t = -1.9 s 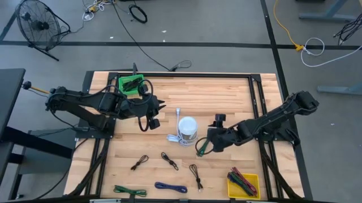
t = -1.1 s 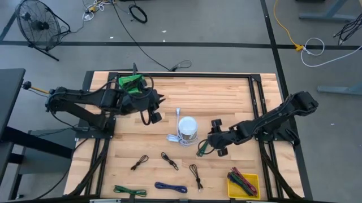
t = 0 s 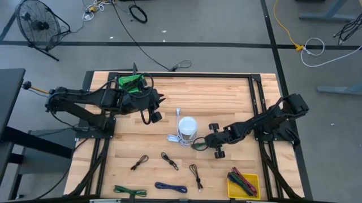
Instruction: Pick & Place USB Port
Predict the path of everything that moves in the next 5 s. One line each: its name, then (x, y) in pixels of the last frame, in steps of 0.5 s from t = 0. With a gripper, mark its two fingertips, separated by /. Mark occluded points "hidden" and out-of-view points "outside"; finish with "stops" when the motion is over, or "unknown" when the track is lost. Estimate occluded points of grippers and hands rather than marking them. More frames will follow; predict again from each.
green cable bundle: (207, 143) (213, 142) (214, 153) (227, 171) (237, 187) (239, 192) stops
robot's left gripper: (164, 95)/(165, 98) (164, 95)/(165, 99) (163, 96)/(164, 99) (163, 100)/(164, 103) (163, 102)/(164, 105) (164, 108)/(165, 111) (163, 111)/(165, 114) (163, 113)/(164, 116) (163, 114)/(164, 117) (163, 115)/(164, 118) (158, 142)/(159, 145)
robot's right gripper: (210, 143)/(209, 143) (214, 143)/(214, 142) (217, 154)/(217, 154) (232, 175)/(232, 175) (238, 191)/(238, 190) (242, 196)/(242, 196) (242, 192)/(242, 192) (243, 193)/(243, 190) (241, 190)/(241, 188) (225, 188)/(225, 186) (205, 188)/(205, 187)

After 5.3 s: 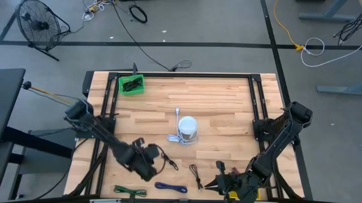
robot's left gripper: (151, 156)/(152, 159) (138, 157)/(140, 161) (136, 161)/(140, 167) (134, 160)/(137, 165) (132, 145)/(132, 146) (140, 117)/(140, 118) (134, 91)/(135, 92) (129, 78)/(129, 79) (127, 77)/(128, 77) (126, 82)/(127, 82) (128, 79)/(130, 81)
robot's right gripper: (205, 189)/(205, 187) (204, 190)/(204, 188) (204, 191)/(204, 189) (204, 191)/(204, 189) (203, 189)/(202, 187) (194, 175)/(194, 174) (193, 168)/(193, 166) (194, 162)/(194, 161) (194, 160)/(194, 159) stops

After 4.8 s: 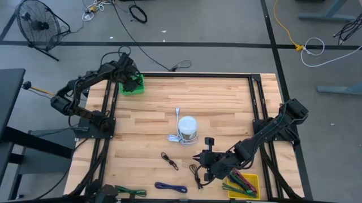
robot's left gripper: (128, 79)/(129, 81) (128, 79)/(130, 81) (127, 78)/(131, 82) (137, 91)/(140, 95) (151, 122)/(152, 128) (164, 145)/(163, 152) (168, 154)/(167, 161) (170, 158)/(168, 164) (168, 158)/(167, 163) (168, 160)/(167, 161) (164, 145)/(163, 146)

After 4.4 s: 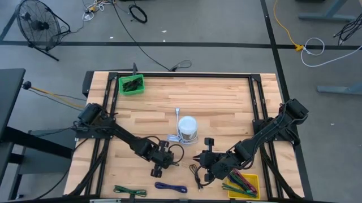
black USB cable: (169, 161) hidden hidden hidden hidden hidden hidden hidden (132, 83) hidden hidden
robot's left gripper: (168, 161)/(167, 162) (165, 149)/(165, 150) (158, 123)/(158, 123) (141, 102)/(141, 103) (135, 92)/(135, 93) (130, 85)/(130, 85) (129, 81)/(129, 81) (130, 80)/(130, 80) (128, 79)/(131, 82) (133, 79)/(135, 82) (149, 100)/(149, 103)

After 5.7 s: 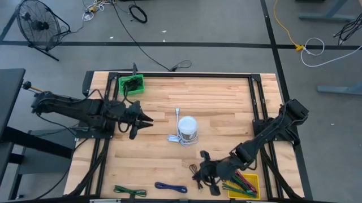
black USB cable: (196, 176) (196, 176) (196, 176) (196, 176) (196, 176) (197, 176) (206, 178) (208, 173) (199, 160) (189, 144) (184, 141)
robot's left gripper: (153, 121)/(153, 125) (160, 132)/(160, 136) (161, 139)/(161, 144) (161, 140)/(161, 145) (161, 140)/(161, 144) (161, 140)/(161, 144) (161, 140)/(161, 145) (161, 139)/(161, 144) (166, 135)/(166, 140) (165, 137)/(164, 142) (164, 135)/(163, 140)
robot's right gripper: (192, 179)/(192, 177) (197, 194)/(197, 189) (194, 181)/(196, 176) (197, 179)/(199, 175) (195, 178)/(197, 175) (197, 176)/(197, 176) (207, 178)/(207, 178) (212, 177)/(212, 177) (196, 161)/(196, 161) (189, 143)/(189, 143) (183, 140)/(183, 140)

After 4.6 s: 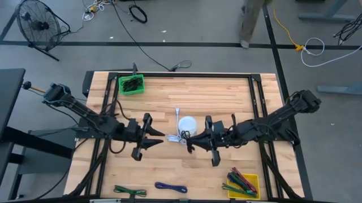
black USB cable: (187, 141) (183, 141) (179, 141) (176, 140) (173, 140) (170, 135) (161, 115) hidden hidden hidden hidden
robot's left gripper: (165, 136)/(163, 141) (166, 135)/(164, 140) (171, 131)/(169, 140) (171, 131)/(169, 140) (171, 130)/(170, 137) (171, 133)/(171, 134) (168, 121)/(168, 121) (144, 90)/(145, 90) (134, 78)/(134, 78) (132, 76)/(132, 76) (133, 79)/(133, 79)
robot's right gripper: (188, 141)/(188, 141) (183, 140)/(183, 140) (179, 141)/(179, 141) (175, 139)/(175, 139) (172, 140)/(172, 140) (172, 141)/(172, 139) (184, 141)/(183, 137) (192, 153)/(192, 149) (190, 162)/(190, 159) stops

